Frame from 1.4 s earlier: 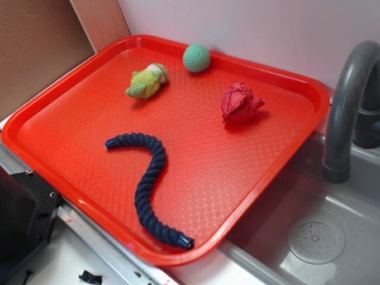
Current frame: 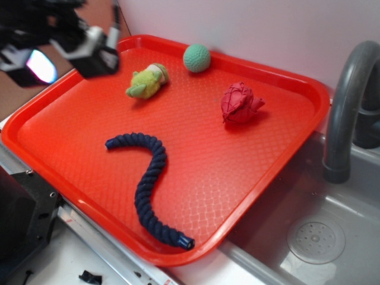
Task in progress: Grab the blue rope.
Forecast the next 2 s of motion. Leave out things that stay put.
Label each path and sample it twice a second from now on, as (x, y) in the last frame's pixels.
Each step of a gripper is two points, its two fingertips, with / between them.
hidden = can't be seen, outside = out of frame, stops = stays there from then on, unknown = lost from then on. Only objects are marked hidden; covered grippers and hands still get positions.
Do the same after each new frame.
dark blue rope: (148, 183) (148, 183) (148, 183) (155, 184) (140, 164)
robot's right gripper: (57, 82)/(108, 75) (124, 145)/(173, 146) (151, 178)/(195, 188) (164, 184)/(188, 190) (152, 167)/(170, 172)

